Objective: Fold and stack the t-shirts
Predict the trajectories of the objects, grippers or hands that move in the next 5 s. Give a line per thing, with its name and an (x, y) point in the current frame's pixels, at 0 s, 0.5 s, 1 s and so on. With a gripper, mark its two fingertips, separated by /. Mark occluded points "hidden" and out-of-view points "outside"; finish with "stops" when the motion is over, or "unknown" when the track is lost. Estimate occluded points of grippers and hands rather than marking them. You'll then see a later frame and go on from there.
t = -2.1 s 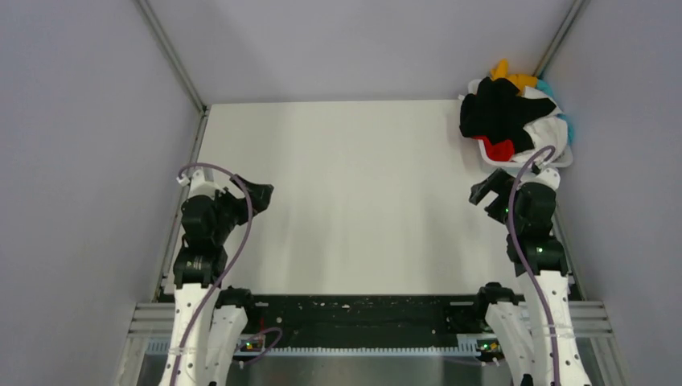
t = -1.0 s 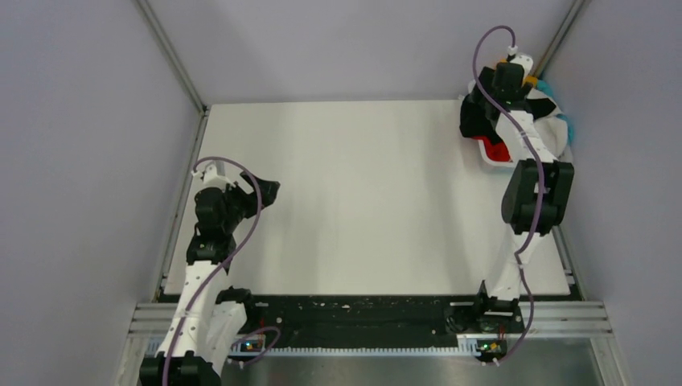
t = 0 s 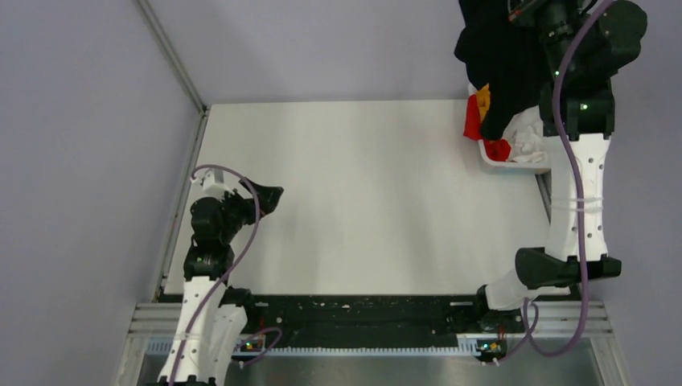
black t-shirt: (503, 59) (327, 143) (352, 199) (358, 200) (360, 199) (359, 198) (381, 168) (390, 197) (354, 222) stops
robot's left gripper: (261, 199)/(281, 188) (256, 211)/(275, 197) (245, 220)/(265, 202) (262, 244)/(281, 224) (291, 218)/(298, 212) (297, 205)/(297, 204) (224, 157)/(224, 157) (177, 162)/(177, 162) (268, 214)/(268, 214) (274, 206)/(275, 206) (258, 197)/(283, 181)
robot's right gripper: outside (328, 49)/(328, 49) (405, 161)/(416, 161) (422, 191)/(454, 194) (406, 193)/(431, 192) (424, 180)/(425, 180) (502, 109)/(503, 109) (566, 94)/(567, 94) (443, 173)/(476, 178) (364, 237)/(391, 224) (349, 264)/(375, 250)

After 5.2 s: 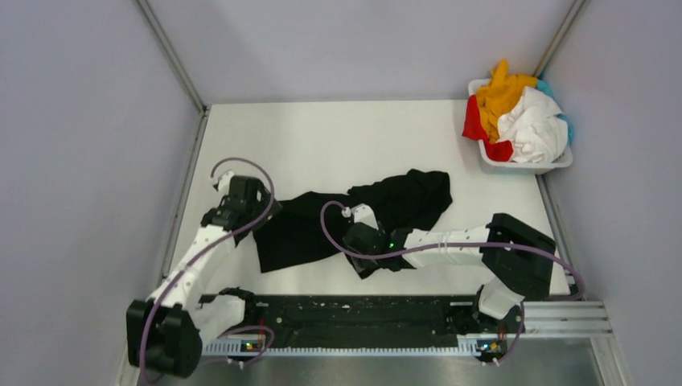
black t-shirt: (352, 224) (348, 221) (344, 221) (364, 222) (367, 222) (364, 211) (373, 183) (399, 190) (387, 220) (375, 229) (378, 218)
robot's left gripper: (251, 226)/(275, 207) (257, 268)/(278, 246) (265, 272)/(282, 255) (259, 246)/(281, 227) (269, 217)/(294, 201) (289, 210)/(289, 210) (239, 154)/(239, 154) (196, 150)/(196, 150) (251, 166)/(275, 150) (256, 177)/(281, 161) (278, 229)/(302, 213)
robot's right gripper: (358, 260)/(374, 251) (401, 235)/(402, 235) (436, 214)/(437, 214) (468, 200)/(469, 200) (475, 200)/(476, 200) (475, 198)/(476, 198) (516, 129)/(517, 129) (606, 83)/(607, 83) (438, 78)/(439, 77) (403, 128)/(432, 127) (399, 220)/(428, 222)

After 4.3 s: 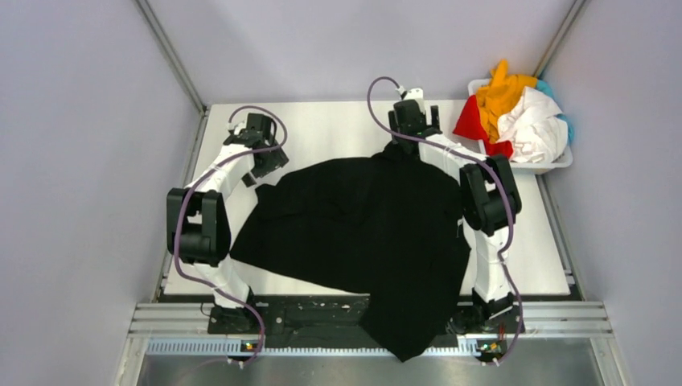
black t-shirt: (374, 234) (377, 223) (380, 212) (382, 196) (382, 186) (382, 186) (381, 186) (379, 187) (378, 188) (377, 187) (374, 165)
robot's left gripper: (256, 181)/(280, 166) (264, 206)/(288, 189) (291, 226)/(312, 210) (302, 194)/(322, 178) (253, 222)/(275, 202) (253, 235)/(268, 215) (267, 216)/(267, 216) (251, 216)/(251, 216) (247, 221)/(247, 221) (247, 219)/(247, 219) (221, 165)/(221, 165)
robot's right gripper: (403, 132)/(431, 129) (406, 166)/(437, 170) (401, 223)/(431, 227) (400, 161)/(427, 167) (426, 165)/(456, 174) (431, 196)/(460, 204) (439, 211)/(470, 221) (419, 259)/(450, 264) (425, 271)/(446, 276) (431, 268)/(432, 268) (456, 153)/(457, 153)

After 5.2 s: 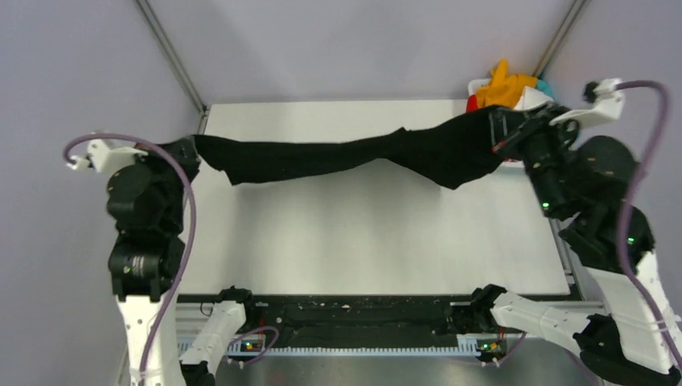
black t-shirt: (373, 152) (370, 179) (367, 206) (363, 229) (359, 224) (357, 222) (355, 209) (354, 195) stops
robot's left gripper: (188, 137)/(188, 137) (99, 149)/(99, 149) (201, 122)/(201, 122) (259, 145)/(259, 145) (238, 145)/(257, 127) (263, 182)/(285, 164) (274, 194)/(294, 176) (264, 174)/(282, 155) (281, 206)/(304, 191) (281, 216)/(305, 201) (276, 216)/(301, 201)
robot's right gripper: (495, 106)/(496, 106) (647, 54)/(648, 53) (490, 65)/(491, 65) (431, 119)/(431, 120) (396, 112)/(424, 114) (413, 175)/(443, 181) (410, 190)/(438, 195) (405, 166)/(433, 171) (428, 208)/(453, 216) (442, 221)/(443, 221) (405, 212)/(415, 213)

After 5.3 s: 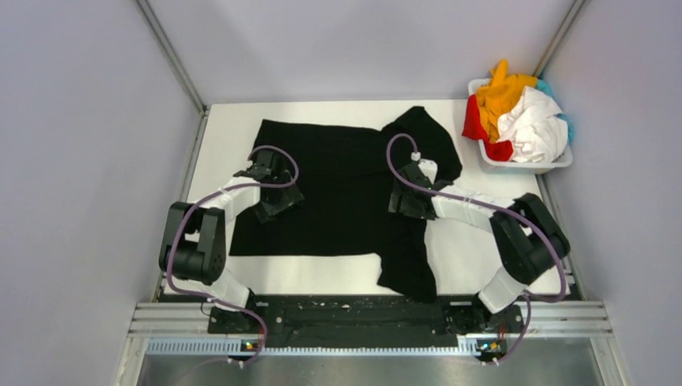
black t-shirt: (351, 193) (358, 194) (356, 195) (356, 195) (357, 190) (358, 185) (358, 183) (359, 181) (359, 181) (359, 186) (359, 194)
robot's left gripper: (276, 219)/(300, 204) (275, 217)/(297, 200) (269, 221)/(291, 202) (262, 212)/(285, 194) (277, 192)/(298, 176) (275, 177)/(294, 159) (236, 238)/(255, 214) (232, 244)/(244, 224) (241, 220)/(241, 220) (243, 225)/(243, 225) (236, 228)/(236, 228)
robot's right gripper: (397, 209)/(423, 214) (433, 213)/(459, 228) (455, 218)/(483, 235) (428, 198)/(455, 207) (420, 169)/(446, 177) (421, 156)/(448, 163) (411, 216)/(443, 217) (419, 225)/(451, 228) (417, 237)/(446, 239) (413, 266)/(427, 264) (419, 296)/(421, 296)

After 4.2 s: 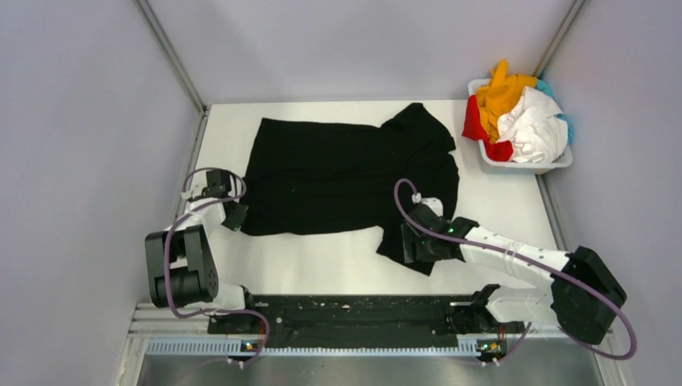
black t-shirt: (359, 181) (359, 189) (359, 197) (358, 202) (357, 194) (355, 185) stops
robot's left gripper: (241, 221)/(241, 221) (242, 225)/(242, 225) (225, 231)/(225, 231) (226, 242)/(226, 242) (230, 220)/(230, 220) (231, 202)/(231, 202) (225, 199)/(234, 182) (247, 201)/(263, 178) (256, 195)/(273, 174) (231, 174)/(250, 153) (264, 202)/(284, 182)
robot's right gripper: (409, 256)/(435, 253) (419, 267)/(420, 267) (421, 307)/(422, 306) (426, 298)/(427, 298) (425, 225)/(425, 225) (424, 194)/(425, 194) (417, 172)/(421, 172) (402, 188)/(431, 188) (377, 193)/(401, 196) (361, 152)/(385, 155) (388, 213)/(414, 216)

